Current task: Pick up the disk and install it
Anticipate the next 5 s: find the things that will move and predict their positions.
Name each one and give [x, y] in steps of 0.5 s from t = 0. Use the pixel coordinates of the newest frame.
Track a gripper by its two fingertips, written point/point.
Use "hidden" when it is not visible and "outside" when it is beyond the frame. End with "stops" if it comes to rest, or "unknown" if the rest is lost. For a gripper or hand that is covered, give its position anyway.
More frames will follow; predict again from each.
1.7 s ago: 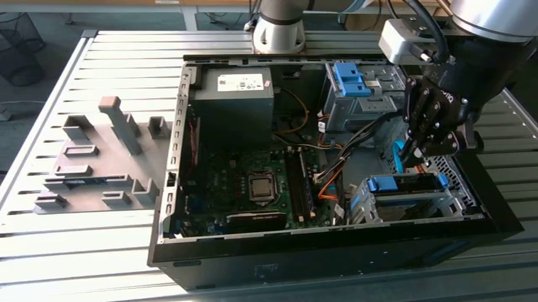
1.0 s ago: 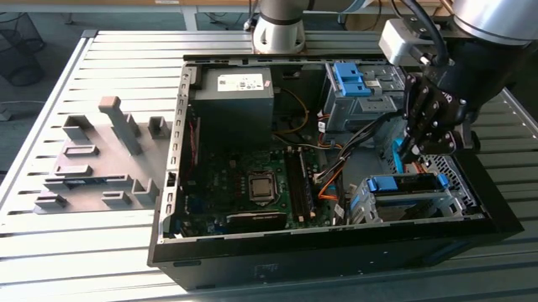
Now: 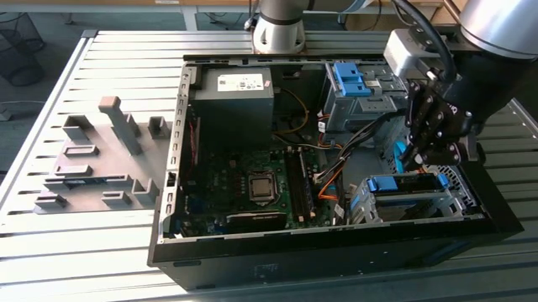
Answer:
gripper: [410, 159]/[411, 163] [411, 164]/[413, 168] [409, 162]/[411, 166] [408, 163]/[410, 167] [408, 166]/[410, 170] [409, 168]/[410, 172] stops

